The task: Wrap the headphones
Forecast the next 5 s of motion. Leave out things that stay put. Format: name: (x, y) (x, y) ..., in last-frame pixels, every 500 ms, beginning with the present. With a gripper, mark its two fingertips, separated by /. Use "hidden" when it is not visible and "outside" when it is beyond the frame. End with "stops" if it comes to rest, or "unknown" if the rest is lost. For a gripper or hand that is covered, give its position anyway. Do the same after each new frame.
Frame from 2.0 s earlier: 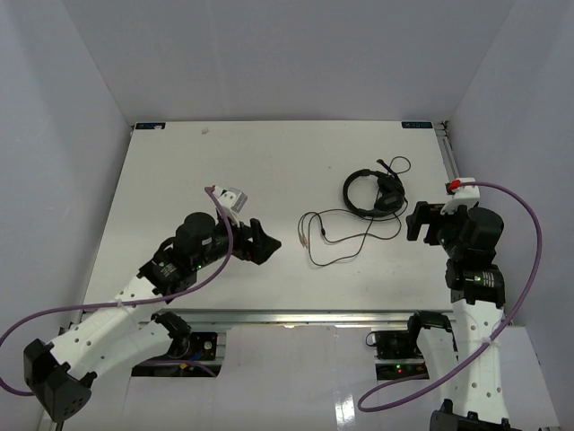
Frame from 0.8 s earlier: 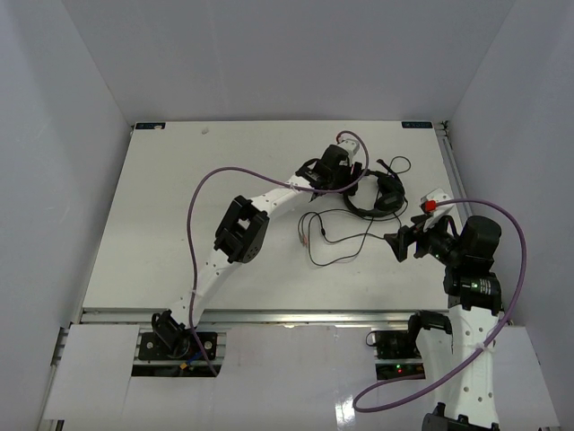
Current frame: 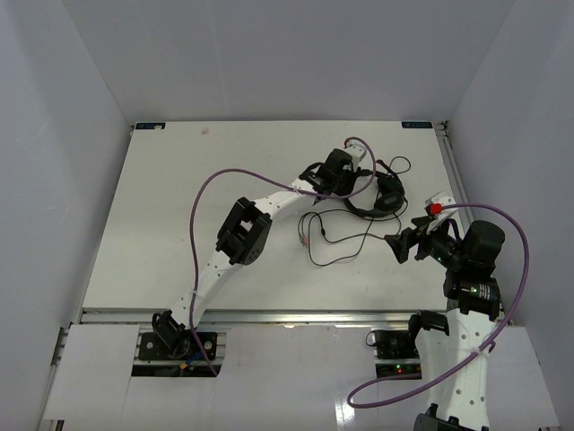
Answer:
black wired headphones: (375, 193) (372, 201) (308, 151) (291, 153) (281, 144) (271, 137) (264, 137) (262, 124) (238, 72) (227, 76) (272, 171)
robot's left gripper: (344, 185)/(352, 189) (345, 187)/(348, 188) (281, 149)/(284, 150) (249, 145)/(252, 145) (240, 136)/(243, 136) (231, 132)/(234, 132) (225, 134)/(228, 133) (228, 130)/(231, 129) (197, 78)/(200, 76) (175, 70)/(178, 68) (241, 163)/(244, 163)
robot's right gripper: (385, 235)/(410, 220) (385, 235)/(410, 220) (383, 224)/(404, 208) (337, 195)/(350, 176) (295, 212)/(298, 185) (287, 218)/(289, 189) (284, 212)/(290, 184) (270, 242)/(265, 221) (276, 265)/(272, 255) (280, 260)/(280, 260) (323, 190)/(324, 190)

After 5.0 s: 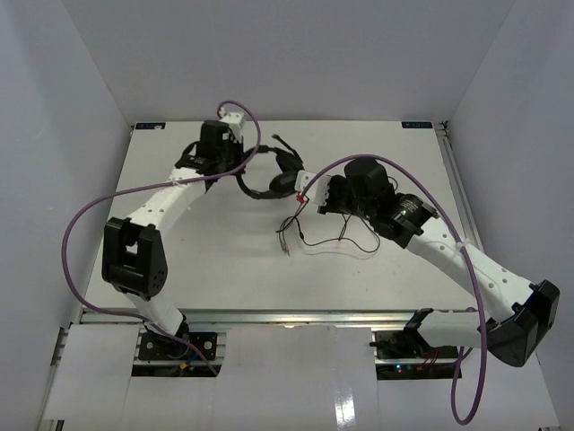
black wired headphones: (272, 171) (293, 228) (292, 233) (298, 197) (318, 145) (301, 73) (275, 51) (262, 50) (249, 52) (249, 81) (250, 146)
robot's left gripper: (242, 163)/(245, 164) (270, 208)/(273, 209) (271, 205)/(274, 207) (267, 168)/(270, 170) (289, 118)/(292, 119) (267, 60)/(270, 59) (230, 55)/(234, 53) (217, 57)/(221, 56) (207, 62)/(210, 61) (208, 92)/(211, 90) (213, 149)/(217, 148)
robot's right gripper: (323, 190)/(324, 189) (336, 152)/(336, 152) (328, 151)/(328, 151) (327, 181)/(328, 180) (296, 195)/(296, 194) (284, 221)/(284, 219) (287, 242)/(286, 240) (284, 255)/(283, 254) (279, 263)/(278, 261) (272, 250)/(272, 250) (292, 193)/(292, 193)

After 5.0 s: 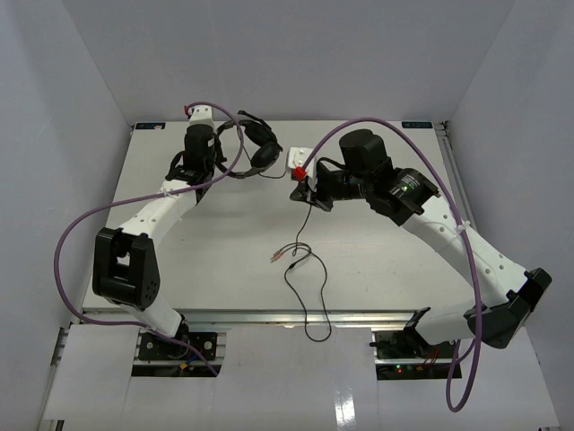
black wired headphones: (250, 146) (267, 169) (260, 149) (284, 123) (291, 162) (297, 173) (307, 167) (318, 193) (314, 214) (308, 207) (304, 200)
robot's left gripper: (212, 146)/(216, 145) (238, 169)/(242, 169) (233, 164)/(236, 163) (245, 121)/(247, 120) (265, 154)/(268, 154) (276, 160)/(279, 161) (290, 151)/(292, 152) (298, 180)/(300, 181) (298, 198)/(300, 199) (288, 189)/(290, 191) (279, 182)/(281, 183)
robot's right gripper: (289, 198)/(289, 198) (305, 163)/(305, 163) (298, 178)/(298, 178) (279, 184)/(279, 184) (294, 162)/(294, 162) (295, 160)/(295, 159) (281, 161)/(281, 161) (295, 137)/(296, 137) (320, 119)/(320, 119) (332, 117)/(332, 117) (325, 133)/(325, 132)

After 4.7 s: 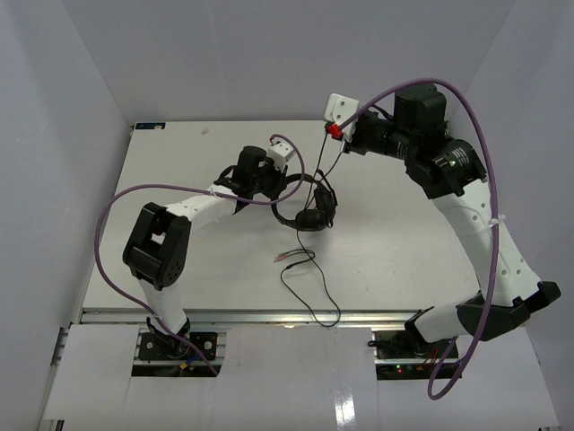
black wired headphones: (306, 203) (302, 197) (299, 197) (301, 211) (301, 220) (296, 218) (290, 214) (287, 209) (284, 208) (290, 216) (301, 228)
robot's left gripper: (283, 185)/(286, 186) (273, 174)/(276, 176) (274, 184)/(276, 185) (278, 194)/(280, 196) (287, 201)/(289, 203) (276, 191)/(279, 194) (269, 187)/(272, 190) (262, 183)/(264, 185) (259, 181)/(262, 183) (259, 182)/(262, 185) (280, 199)/(282, 202)
robot's right gripper: (325, 125)/(325, 125) (316, 145)/(316, 145) (336, 119)/(336, 119) (331, 109)/(331, 109) (326, 102)/(326, 102) (338, 101)/(338, 101) (337, 99)/(337, 99) (335, 102)/(335, 102) (332, 103)/(332, 103) (340, 101)/(340, 101) (325, 104)/(325, 104)

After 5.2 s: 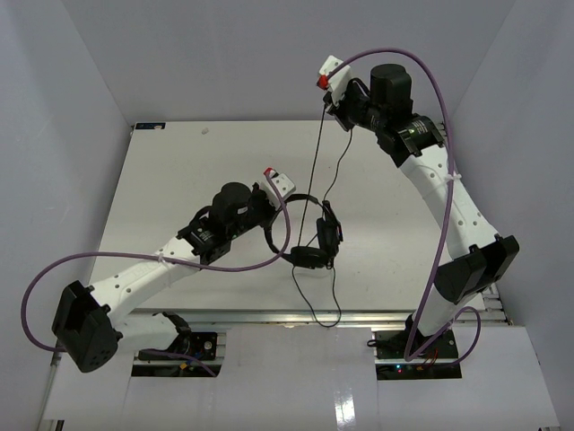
black wired headphones: (305, 233) (309, 230) (321, 235) (320, 232) (317, 228) (316, 215) (319, 196) (319, 197) (326, 189) (333, 146) (330, 92)
robot's left gripper: (284, 201)/(287, 204) (288, 198)/(291, 201) (304, 203)/(306, 205) (296, 195)/(299, 197) (293, 199)/(296, 201) (289, 180)/(291, 183) (290, 157)/(293, 159) (290, 167)/(293, 170) (299, 157)/(302, 159) (297, 115)/(301, 116) (285, 76)/(288, 76)
robot's right gripper: (326, 105)/(326, 104) (336, 111)/(336, 111) (331, 110)/(331, 110) (355, 109)/(355, 109) (362, 99)/(362, 99) (350, 118)/(351, 118) (344, 129)/(345, 128) (371, 108)/(371, 108) (349, 122)/(349, 122) (309, 164)/(309, 164) (298, 171)/(298, 170)

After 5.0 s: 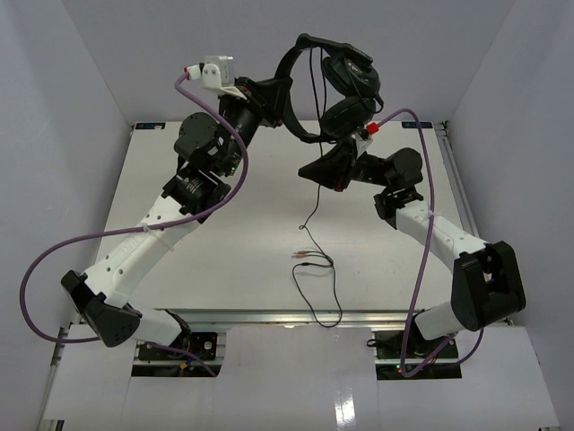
black wired headphones: (330, 89) (283, 55) (272, 88) (276, 141) (277, 166) (284, 178) (288, 188) (288, 195) (290, 202) (289, 198) (291, 193)
robot's left gripper: (285, 76)/(288, 76) (237, 53)/(241, 53) (228, 81)/(232, 81) (238, 135)/(242, 136) (242, 156)/(245, 157) (253, 168)/(256, 169) (262, 173)/(265, 175) (258, 181)/(261, 182) (262, 185)/(265, 187) (262, 176)/(265, 178) (266, 158)/(269, 159)
robot's right gripper: (298, 171)/(298, 170) (288, 194)/(288, 193) (281, 194)/(281, 193) (291, 156)/(291, 156) (297, 153)/(297, 152) (296, 145)/(296, 144) (295, 142)/(295, 141) (299, 139)/(299, 138) (300, 136)/(301, 135) (305, 137)/(306, 136) (300, 165)/(300, 164)

